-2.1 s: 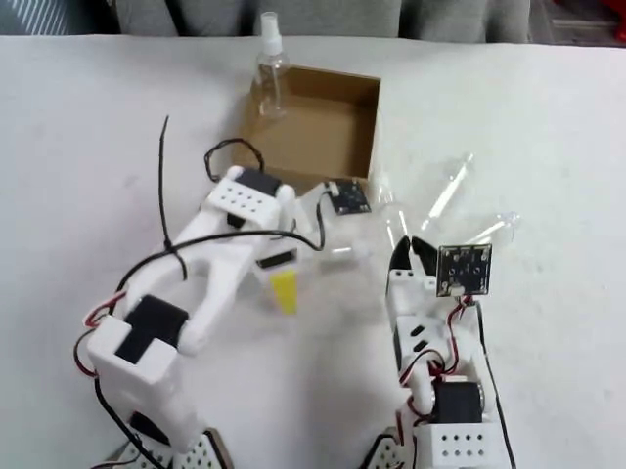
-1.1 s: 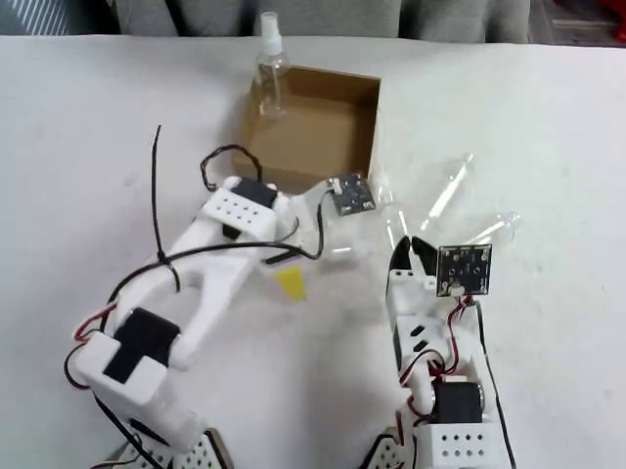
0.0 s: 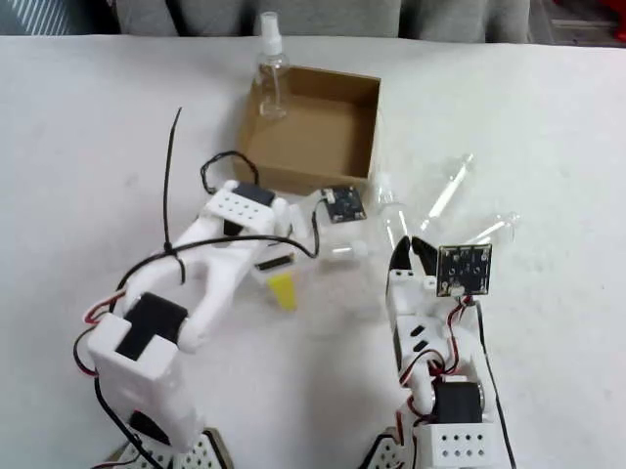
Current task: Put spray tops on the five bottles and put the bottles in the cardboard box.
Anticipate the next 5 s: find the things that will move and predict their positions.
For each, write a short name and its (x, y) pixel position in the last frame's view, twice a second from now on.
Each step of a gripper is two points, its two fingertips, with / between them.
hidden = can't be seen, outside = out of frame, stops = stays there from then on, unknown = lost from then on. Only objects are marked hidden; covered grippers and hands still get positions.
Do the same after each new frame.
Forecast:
clear plastic bottle: (284, 267) (284, 267) (284, 264) (227, 265) (174, 262) (172, 258) (172, 258) (172, 256) (172, 256) (183, 241) (211, 226)
white spray top: (353, 252) (353, 252) (353, 252) (353, 252) (353, 252) (353, 252) hidden hidden hidden hidden (433, 109)
left gripper: (275, 250)/(291, 310) (277, 250)/(291, 300) (276, 249)/(290, 286) (215, 263)/(245, 282) (158, 268)/(203, 271) (156, 265)/(201, 266) (156, 265)/(202, 266) (156, 261)/(202, 261) (156, 260)/(202, 259) (165, 237)/(210, 235) (193, 208)/(242, 218)
right gripper: (406, 235)/(414, 236) (406, 235)/(414, 236) (406, 235)/(414, 236) (411, 239)/(420, 239) (416, 243)/(424, 240) (389, 253)/(406, 238) (371, 256)/(383, 227) (357, 260)/(360, 227) (356, 264)/(356, 238) (380, 176)/(406, 164) (406, 110)/(453, 108)

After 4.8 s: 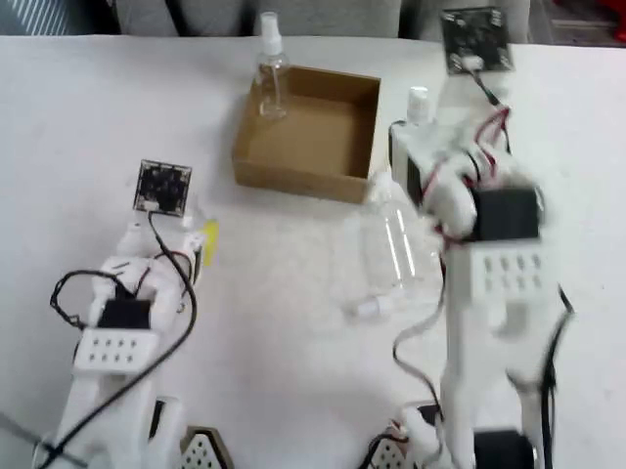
clear plastic bottle: (190, 233) (243, 217) (290, 256) (262, 244) (259, 241) (257, 240) (256, 241) (254, 241) (255, 241) (248, 233) (235, 217)
white spray top: (419, 115) (454, 100) (389, 143) (279, 169) (273, 150) (266, 147) (259, 159) (263, 186) (271, 201) (254, 194) (228, 174)
left gripper: (170, 223)/(215, 221) (228, 187)/(282, 213) (285, 226)/(328, 255) (252, 210)/(296, 244) (251, 207)/(295, 237) (249, 206)/(294, 234) (246, 206)/(292, 234) (246, 206)/(293, 231) (247, 205)/(295, 227) (234, 202)/(286, 217) (210, 192)/(272, 197)
right gripper: (395, 123)/(436, 119) (423, 91)/(479, 92) (346, 143)/(421, 139) (250, 174)/(300, 148) (246, 152)/(294, 129) (240, 150)/(285, 128) (236, 164)/(274, 142) (243, 190)/(284, 165) (270, 186)/(325, 156) (308, 202)/(347, 181) (318, 269)/(328, 266)

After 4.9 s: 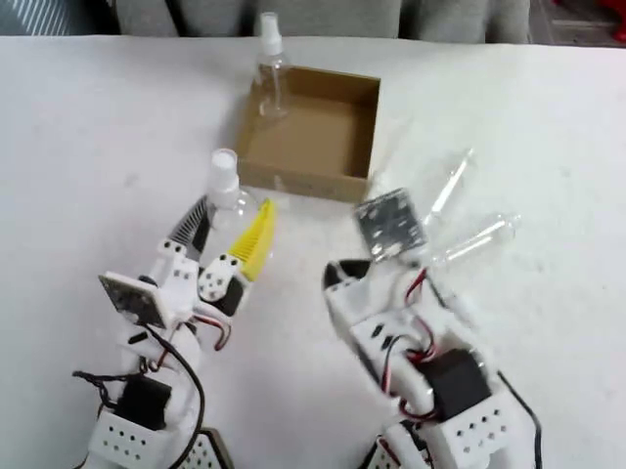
clear plastic bottle: (233, 219) (243, 209) (261, 206) (276, 214) (274, 214) (270, 211) (267, 179) (262, 114) stops
white spray top: (225, 177) (238, 165) (264, 162) (282, 172) (278, 173) (272, 170) (269, 137) (263, 69) stops
left gripper: (207, 194)/(270, 198) (219, 180)/(282, 190) (242, 178)/(300, 187) (260, 185)/(317, 198) (257, 184)/(315, 196) (250, 183)/(310, 192) (247, 152)/(306, 160) (243, 90)/(300, 93) (249, 83)/(299, 83) (246, 80)/(292, 81) (248, 82)/(293, 83)
right gripper: (329, 263)/(338, 260) (278, 294)/(285, 289) (260, 283)/(270, 275) (273, 275)/(287, 263) (284, 267)/(295, 256) (296, 260)/(303, 254) (313, 264)/(321, 261) (340, 259)/(349, 258) stops

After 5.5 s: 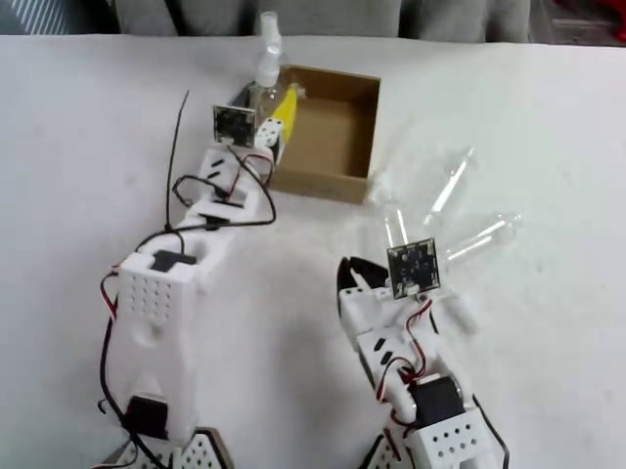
clear plastic bottle: (264, 111) (263, 111) (262, 110) (260, 113) (260, 113) (263, 120) (265, 125) stops
white spray top: (268, 70) (267, 69) (265, 68) (265, 71) (265, 71) (269, 78) (270, 82) stops
left gripper: (249, 84)/(294, 85) (249, 82)/(294, 83) (248, 80)/(292, 83) (247, 84)/(291, 88) (246, 85)/(291, 89) (247, 87)/(301, 95) (245, 91)/(305, 100) (240, 95)/(302, 104) (227, 120)/(264, 124) (210, 178)/(222, 180) (196, 234)/(205, 238)
right gripper: (343, 257)/(352, 257) (343, 257)/(352, 257) (345, 256)/(354, 256) (345, 256)/(354, 256) (345, 256)/(354, 256) (345, 256)/(354, 256) (345, 256)/(354, 256) (345, 256)/(354, 256) (350, 255)/(359, 255) (390, 247)/(399, 248) (428, 217)/(440, 218)

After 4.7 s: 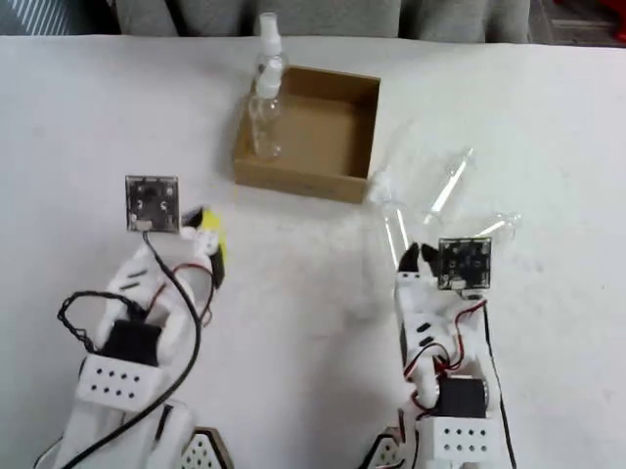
left gripper: (202, 206)/(209, 209) (192, 252)/(202, 257) (189, 271)/(199, 276) stops
right gripper: (415, 242)/(424, 243) (437, 200)/(451, 201) (448, 161)/(469, 163) (444, 154)/(474, 160) (439, 162)/(475, 172) (438, 165)/(475, 178) (420, 186)/(463, 199) (418, 184)/(458, 197) (429, 163)/(468, 175) (363, 215)/(401, 209) (295, 268)/(331, 251)

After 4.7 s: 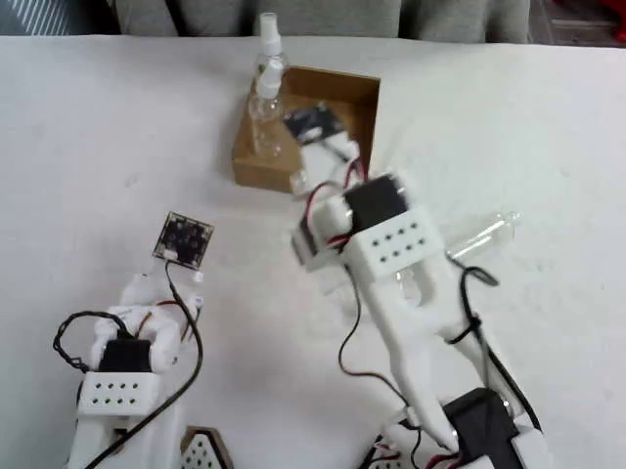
clear plastic bottle: hidden hidden (289, 262) (289, 262) (289, 262) (289, 262) (289, 262) (286, 263) (284, 264) (278, 260) (262, 250)
left gripper: (190, 274)/(200, 278) (190, 274)/(200, 278) (182, 267)/(196, 271) (199, 243)/(237, 244) (223, 227)/(272, 235) (238, 221)/(289, 228) (248, 227)/(294, 224) (251, 235)/(293, 224) (248, 231)/(290, 220) (244, 227)/(285, 218) (239, 233)/(281, 226)
right gripper: (315, 256)/(352, 240) (282, 276)/(317, 258) (340, 269)/(380, 256) (362, 260)/(403, 251) stops

